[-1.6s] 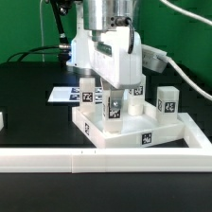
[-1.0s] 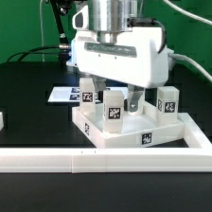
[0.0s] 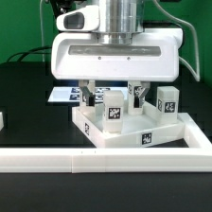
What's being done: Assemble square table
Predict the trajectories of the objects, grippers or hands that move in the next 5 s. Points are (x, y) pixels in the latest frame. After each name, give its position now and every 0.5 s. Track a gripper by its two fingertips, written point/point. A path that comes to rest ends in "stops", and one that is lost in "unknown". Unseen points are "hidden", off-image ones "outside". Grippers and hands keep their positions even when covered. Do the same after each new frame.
white square tabletop: (126, 124) (126, 124) (126, 124) (125, 124) (122, 124) (120, 124) stops
white table leg: (113, 112) (114, 112) (114, 112) (114, 112) (117, 112) (121, 113) (125, 113) (128, 113) stops
white table leg: (87, 96) (87, 96) (87, 96) (86, 96) (83, 98) (80, 99) (79, 100) stops
white table leg: (136, 94) (136, 94) (136, 94) (134, 93) (127, 93) (119, 92) (115, 92) stops
white table leg: (168, 106) (168, 106) (168, 106) (167, 105) (164, 103) (162, 101) (160, 100) stops
gripper: (95, 105)/(133, 107) (94, 106)/(132, 106) (105, 106)/(121, 106) (106, 105)/(122, 107) (108, 105)/(122, 108) (119, 105)/(127, 109) (123, 105)/(128, 109) (120, 103)/(142, 111) (116, 104)/(151, 109) (113, 106)/(152, 108) (111, 107)/(149, 106)

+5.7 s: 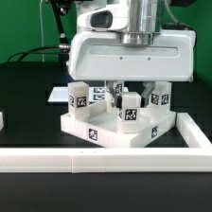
white table leg: (129, 113) (129, 113) (132, 113) (137, 113) (141, 113) (142, 114) (143, 114) stops
white table leg: (79, 101) (79, 101) (79, 103) (80, 104) (82, 106) (82, 106) (82, 106) (82, 106) (82, 106) (81, 106) (83, 107)
white table leg: (114, 92) (113, 92) (109, 93) (106, 93) (103, 94) (103, 94) (103, 94) (103, 94) (103, 94) (103, 94) (102, 95)
white table leg: (160, 100) (160, 99) (158, 98) (157, 97) (156, 97) stops
gripper: (121, 107)/(137, 107) (120, 106)/(138, 108) (124, 106)/(138, 108) (135, 105)/(143, 109) (137, 105)/(141, 109) (136, 102)/(159, 109) (132, 104)/(165, 109) (129, 104)/(168, 106) (124, 105)/(163, 105) (134, 105)/(152, 105) (136, 105)/(153, 106)

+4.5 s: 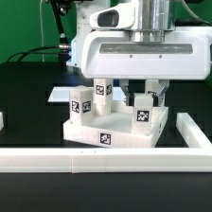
white square tabletop: (118, 125) (118, 126) (119, 127) (120, 127) (120, 127) (120, 127) (120, 127) (120, 127) (120, 127) (119, 126) (126, 125)
white table leg: (143, 114) (144, 114) (149, 114) (152, 114) (153, 114) (153, 114) (153, 114) (153, 114) (153, 114) (152, 114) (150, 114)
white table leg: (81, 106) (83, 107) (87, 110) (88, 110) (88, 110) (88, 110) (88, 110) (88, 110) (88, 110) (87, 109) (91, 105)
white table leg: (103, 94) (102, 95) (100, 96) (100, 96) (100, 96) (100, 96) (100, 96) (100, 96) (100, 96) (101, 95) (113, 93)
white table leg: (155, 96) (154, 96) (153, 96) (154, 96) (154, 96) (154, 96) (154, 96) (154, 96) (154, 96) (154, 96) (164, 97)
gripper: (134, 105)/(152, 105) (136, 105)/(153, 106) (142, 103)/(155, 106) (148, 102)/(154, 106) (146, 101)/(157, 108) (137, 101)/(164, 108) (133, 103)/(168, 108) (133, 104)/(172, 106) (133, 105)/(171, 106) (143, 105)/(161, 106) (143, 104)/(159, 107)

